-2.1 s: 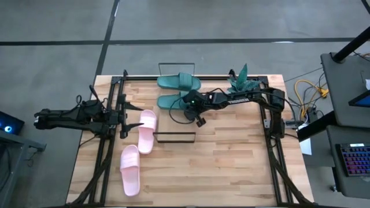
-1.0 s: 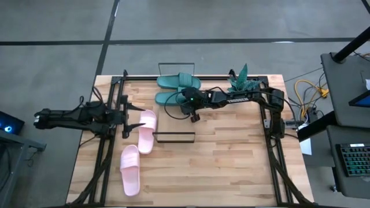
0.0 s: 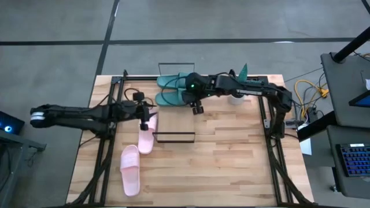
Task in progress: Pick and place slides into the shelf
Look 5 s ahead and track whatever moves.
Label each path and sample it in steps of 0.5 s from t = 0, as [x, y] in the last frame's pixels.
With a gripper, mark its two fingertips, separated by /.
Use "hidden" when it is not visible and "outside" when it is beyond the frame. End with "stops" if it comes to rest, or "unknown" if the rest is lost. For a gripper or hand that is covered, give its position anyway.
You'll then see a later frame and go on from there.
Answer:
robot's left gripper: [156, 106]/[157, 111] [157, 107]/[157, 107] [160, 107]/[160, 107] [162, 101]/[162, 101] [161, 98]/[161, 98] [160, 96]/[160, 96] stops
robot's right gripper: [186, 102]/[184, 96] [189, 97]/[188, 91] [190, 98]/[189, 93] [191, 98]/[190, 94] [195, 102]/[194, 98] [193, 113]/[193, 112] [193, 114]/[193, 114] [195, 109]/[195, 109] [196, 105]/[196, 105] [196, 104]/[196, 104] [197, 108]/[197, 102]

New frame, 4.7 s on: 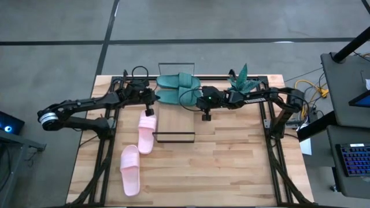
pink slide sandal: [147, 131] [147, 131] [147, 131] [147, 131] [147, 131] [145, 128] [141, 120] [141, 114] [151, 104] [165, 104] [170, 104]
robot's left gripper: [160, 96]/[160, 96] [157, 100]/[157, 103] [147, 115]/[148, 121] [145, 123]/[146, 128] [143, 122]/[144, 126] [143, 122]/[143, 122] [128, 111]/[128, 111] [132, 102]/[132, 102] [144, 93]/[144, 93] [161, 90]/[161, 90] [166, 90]/[166, 90]
robot's right gripper: [196, 106]/[196, 104] [200, 107]/[200, 100] [204, 103]/[204, 95] [203, 105]/[204, 97] [203, 105]/[204, 97] [204, 105]/[204, 98] [199, 101]/[199, 93] [192, 98]/[191, 90] [188, 123]/[185, 117] [178, 117]/[176, 113] [176, 115]/[174, 110]

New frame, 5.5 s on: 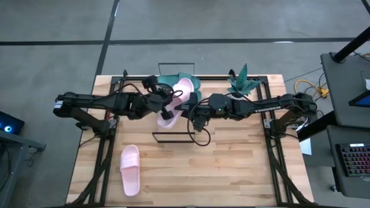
pink slide sandal: [176, 103] [179, 108] [182, 112] [188, 118] [194, 122] [194, 124] [180, 106] [166, 88] [171, 92] [181, 101] [184, 105]
robot's left gripper: [172, 90]/[172, 90] [173, 90]/[173, 91] [158, 85]/[159, 94] [157, 104]/[159, 111] [162, 105]/[165, 111] [171, 105]/[173, 111] [169, 103]/[169, 104] [146, 88]/[146, 89] [152, 93]/[152, 94] [160, 100]/[160, 100] [164, 100]/[164, 101]
robot's right gripper: [177, 113]/[175, 108] [176, 109]/[176, 107] [183, 115]/[182, 113] [203, 125]/[202, 123] [204, 127]/[204, 125] [204, 128]/[203, 126] [200, 124]/[199, 119] [195, 107]/[194, 98] [203, 95]/[205, 86] [203, 94]/[203, 85] [189, 102]/[186, 93]

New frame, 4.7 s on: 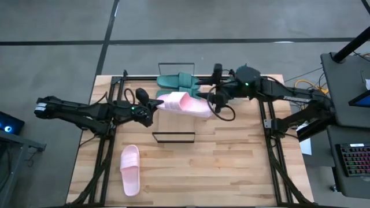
pink slide sandal: [184, 105] [184, 106] [184, 107] [183, 109] [181, 111] [180, 113] stops
robot's left gripper: [163, 101]/[163, 101] [163, 100]/[163, 100] [162, 99]/[162, 100] [152, 104]/[153, 109] [145, 105]/[145, 112] stops
robot's right gripper: [195, 94]/[194, 85] [184, 102]/[180, 93] [177, 100]/[176, 97] [176, 102]/[176, 102] [175, 109]/[175, 109] [173, 111]/[173, 111] [171, 112]/[171, 112] [169, 111]/[169, 111] [170, 110]/[170, 110] [175, 112]/[171, 110] [178, 106]/[174, 102]

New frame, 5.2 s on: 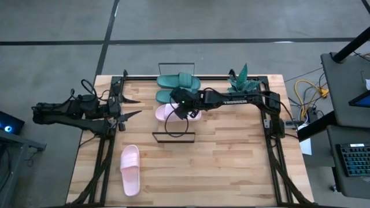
pink slide sandal: [130, 170] [130, 170] [130, 170] [130, 170] [130, 170] [131, 169] [130, 166] [129, 163] [122, 165] [120, 159] [124, 153]
robot's left gripper: [144, 104]/[145, 111] [146, 107]/[147, 113] [147, 124]/[148, 129] [137, 145]/[138, 151] [132, 165]/[134, 170] [127, 166]/[129, 172] [126, 160]/[128, 165] [123, 155]/[125, 159] [117, 158]/[117, 158] [112, 153]/[112, 153] [113, 153]/[113, 153]
robot's right gripper: [179, 104]/[175, 100] [188, 102]/[185, 96] [198, 98]/[197, 92] [200, 103]/[198, 97] [199, 103]/[197, 97] [197, 105]/[196, 99] [198, 106]/[196, 101] [199, 109]/[198, 103] [194, 108]/[192, 102] [187, 122]/[184, 117] [189, 146]/[185, 140]

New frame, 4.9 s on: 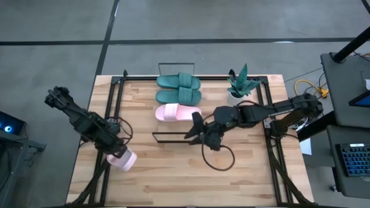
pink slide sandal: [119, 154] [143, 146] [159, 136] [161, 137] [162, 135] [167, 134] [172, 133] [174, 131] [180, 125] [191, 122] [206, 119]
robot's left gripper: [111, 153]/[111, 153] [135, 138]/[135, 138] [149, 132]/[149, 132] [149, 131]/[149, 131] [149, 128]/[149, 128] [154, 122]/[154, 122] [162, 125]/[162, 125] [164, 123]/[164, 123] [167, 116]/[168, 116] [167, 92]/[170, 97] [177, 99]/[179, 105]
robot's right gripper: [188, 142]/[185, 138] [188, 152]/[182, 145] [187, 160]/[181, 156] [185, 159]/[180, 155] [181, 149]/[175, 143] [182, 148]/[176, 143] [183, 144]/[177, 138] [183, 144]/[179, 140] [183, 140]/[182, 139] [202, 139]/[201, 138] [230, 132]/[230, 130]

